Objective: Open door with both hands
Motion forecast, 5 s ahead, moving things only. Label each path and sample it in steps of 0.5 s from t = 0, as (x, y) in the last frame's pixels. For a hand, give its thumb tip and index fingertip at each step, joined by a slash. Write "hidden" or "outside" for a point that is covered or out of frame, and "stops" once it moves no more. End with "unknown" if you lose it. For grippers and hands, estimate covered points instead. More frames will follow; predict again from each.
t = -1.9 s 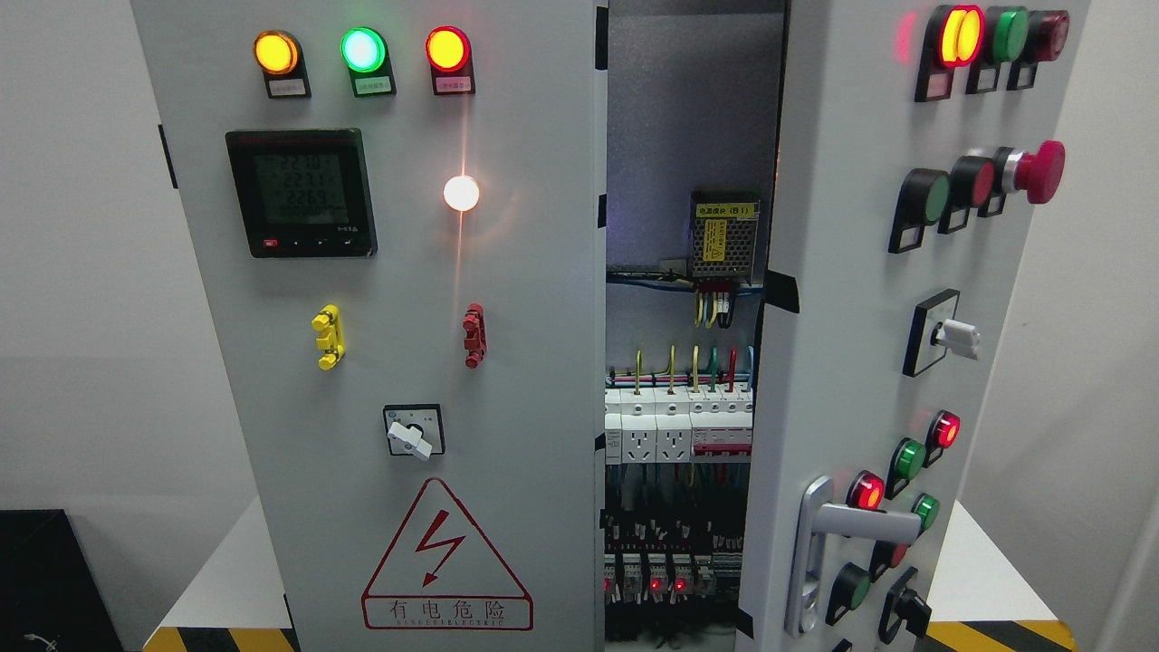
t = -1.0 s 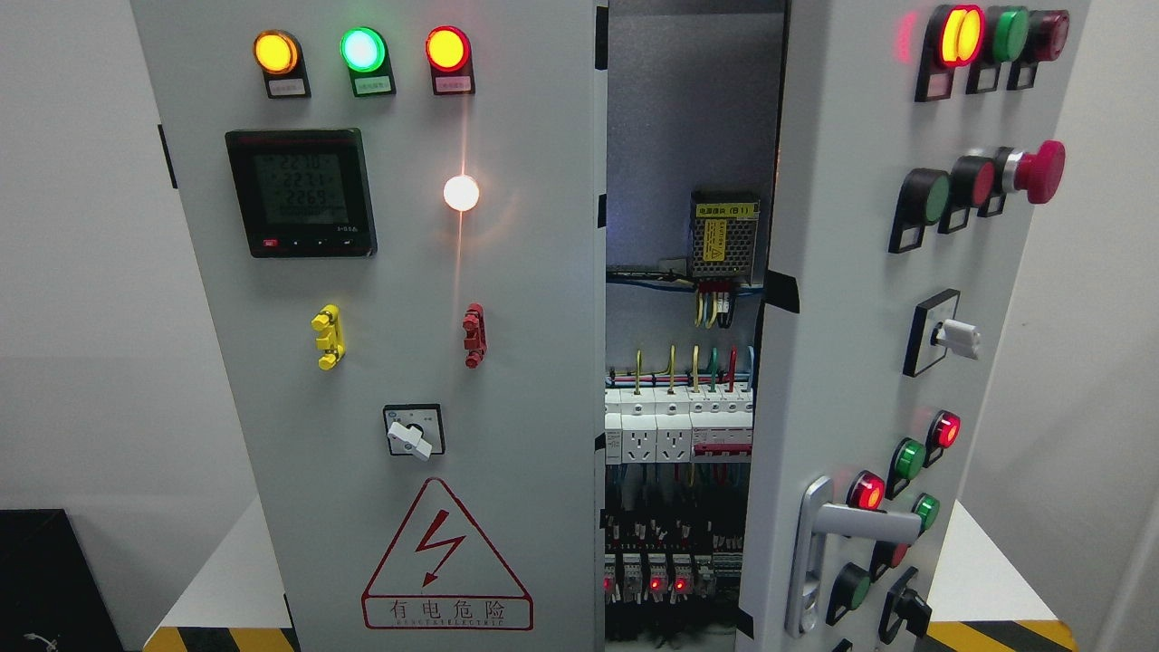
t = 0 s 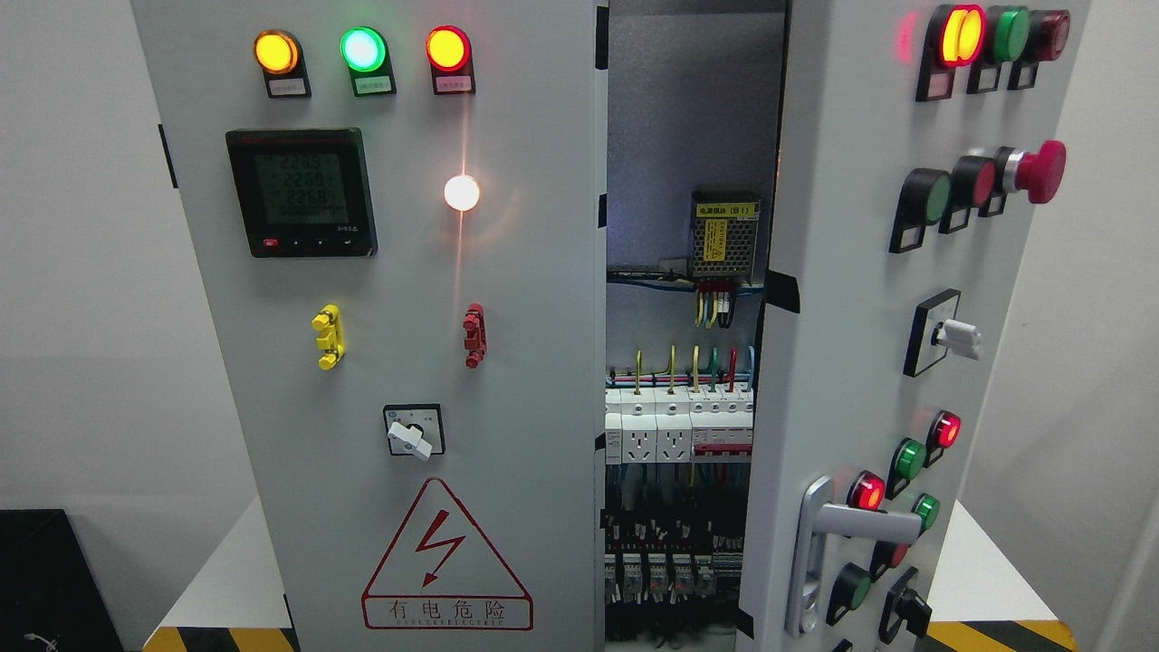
grey cabinet door with handle and push buttons: (893, 319) (893, 319) (893, 319) (893, 319) (893, 319) (893, 319) (893, 319) (898, 319) (907, 320) (916, 321) (965, 322)
left robot hand: outside outside outside outside (505, 540)/(628, 502) (494, 452)/(632, 429) (509, 323)/(671, 332) (564, 271)/(730, 303) (631, 264)/(784, 310) (698, 257)/(839, 317) (766, 276)/(922, 340)

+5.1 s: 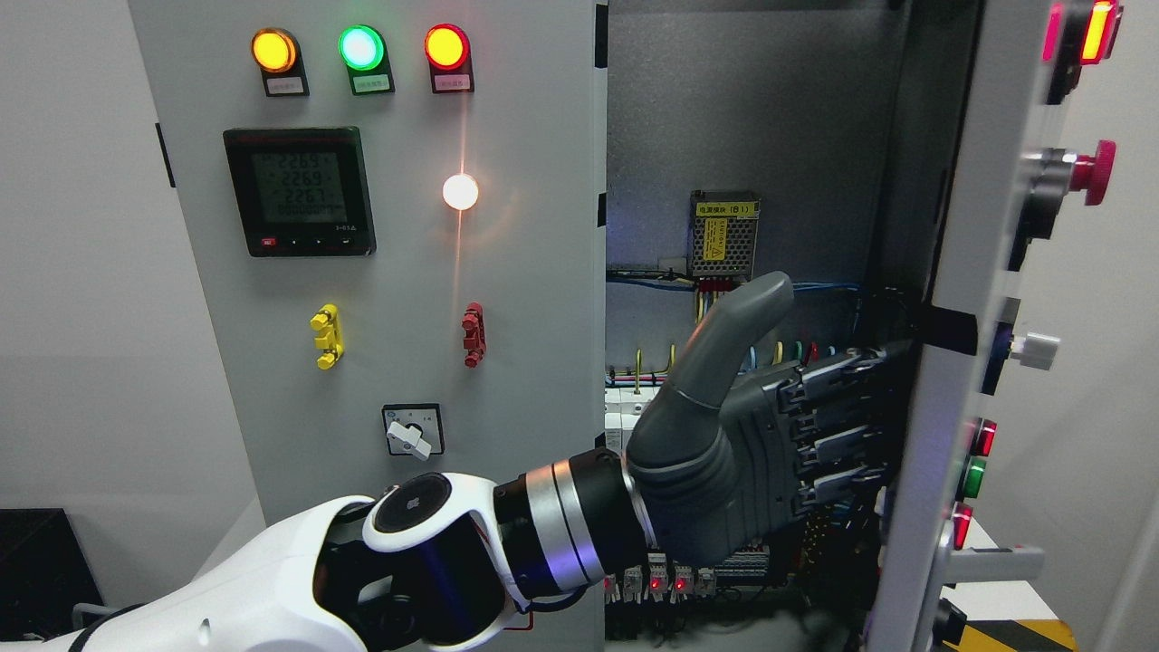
grey cabinet door with handle and push buttons: (976, 322) (1057, 330) (1079, 333) (1081, 342) (1081, 349) stops
left robot hand: (782, 281)/(942, 346) (896, 297)/(1066, 377) (1044, 304)/(1157, 386) (1157, 305)/(1157, 408) (1157, 324)/(1157, 433) (1157, 329)/(1157, 443) (1152, 327)/(1157, 438) (1117, 329)/(1157, 427) (1048, 346)/(1123, 430) (829, 427)/(928, 490) (609, 507)/(734, 551)

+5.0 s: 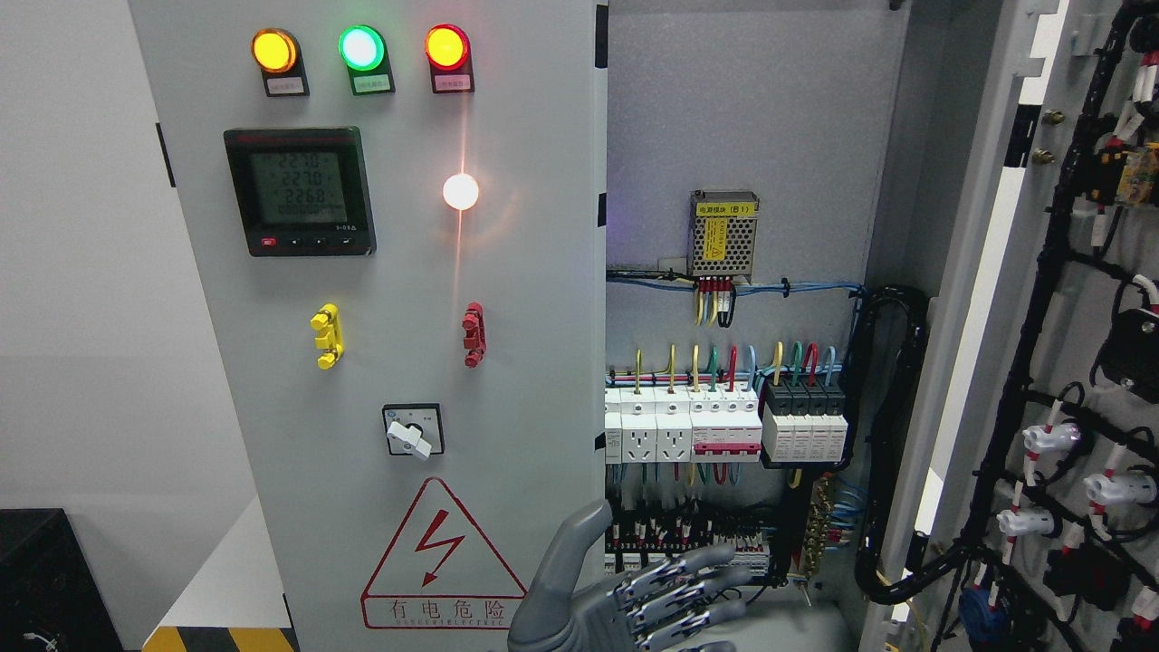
robot's left hand: (708, 544) outside outside outside outside outside outside outside outside outside outside

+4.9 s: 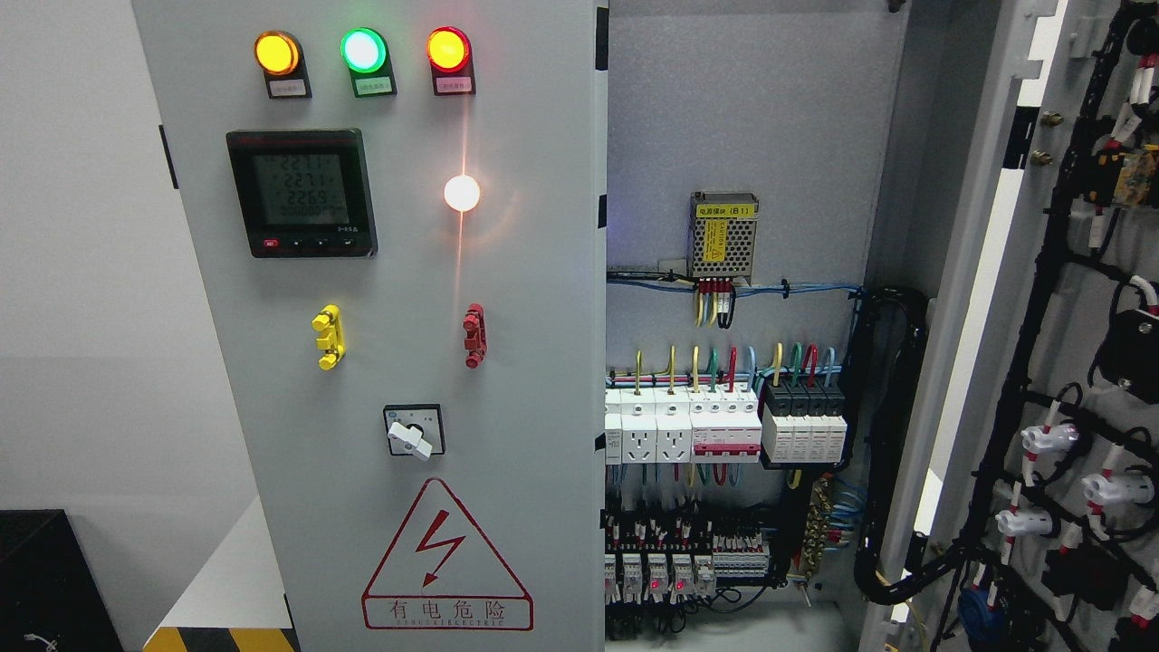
right robot hand: outside outside outside outside (710, 622)/(694, 547) (682, 547)/(668, 482) (654, 472)/(641, 418) (645, 419)/(621, 381) (646, 386)/(628, 357) (657, 373)/(635, 350) (652, 367)/(625, 346)

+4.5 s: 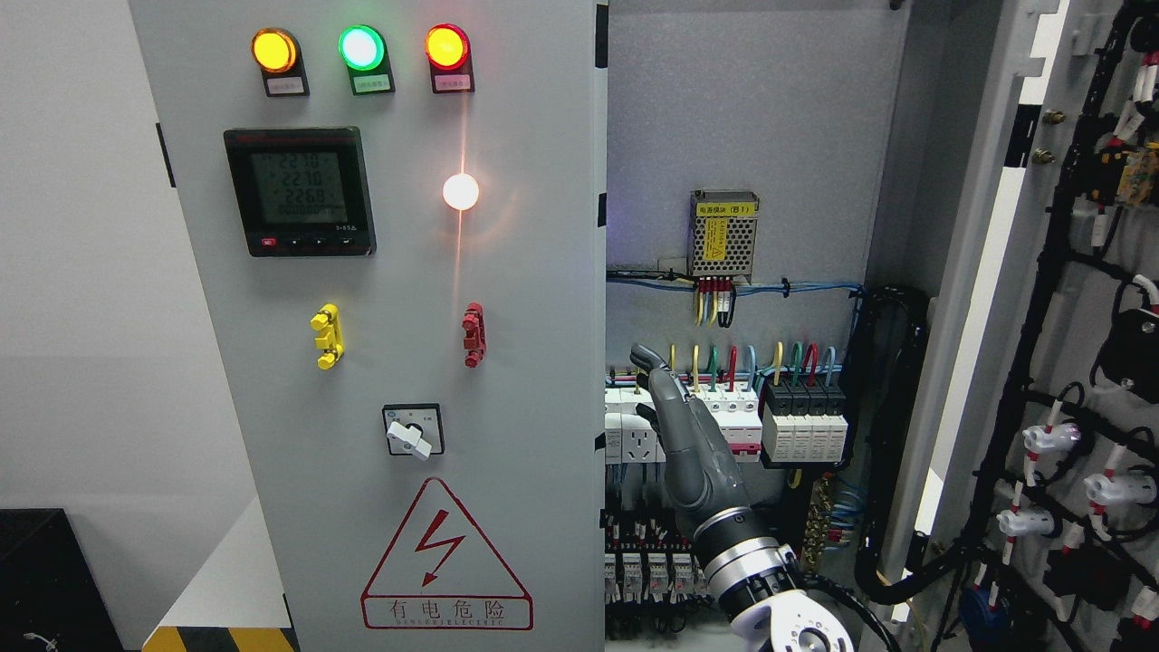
right robot hand: (657, 373)/(636, 350) (652, 366)/(625, 346) (647, 360)/(614, 342) (641, 353)/(603, 339) (644, 346)/(600, 335) (648, 338)/(597, 331) (657, 334)/(600, 327) (659, 337)/(597, 330) (659, 330)/(592, 324) (654, 327)/(585, 321) (649, 326)/(579, 321)

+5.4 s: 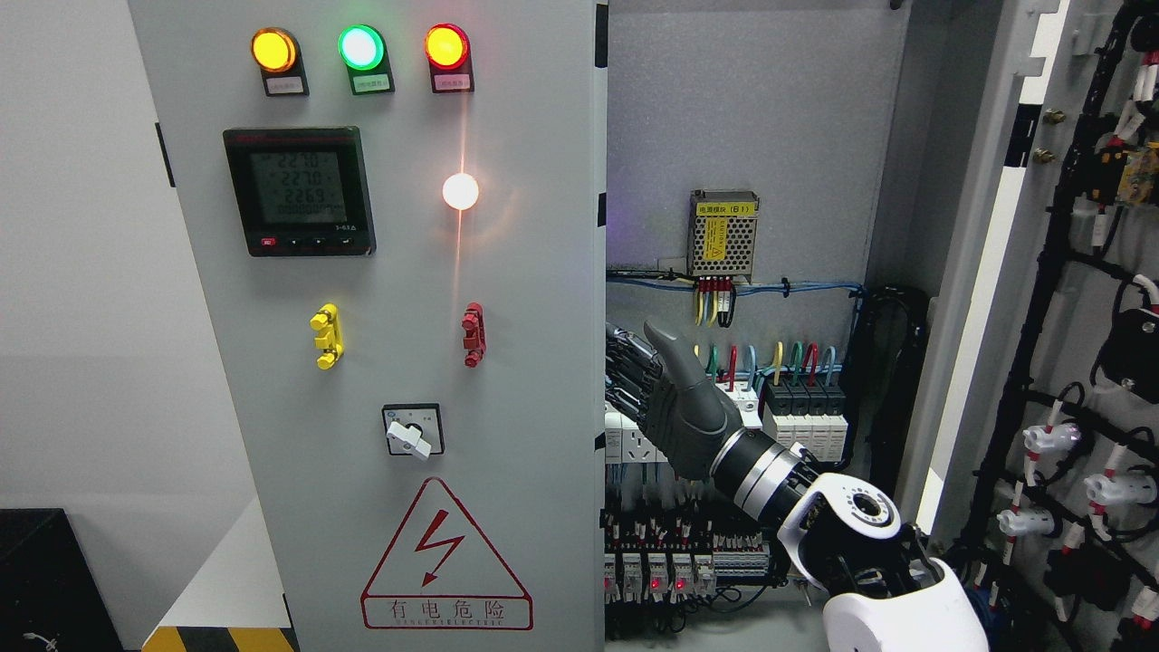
grey cabinet door with meter and warning sign: (404, 312) (404, 312) (404, 312) (404, 312) (403, 312) (402, 312) (401, 312) (400, 312) (400, 313) (381, 313) (310, 315)
right robot hand: (646, 324)/(574, 322) (643, 324)/(567, 324) (641, 323)/(565, 323) (640, 321)/(562, 323) (638, 322)/(559, 323) (636, 322)/(557, 325) (636, 323)/(556, 327) (636, 323)/(556, 327) (632, 323)/(552, 327) stops

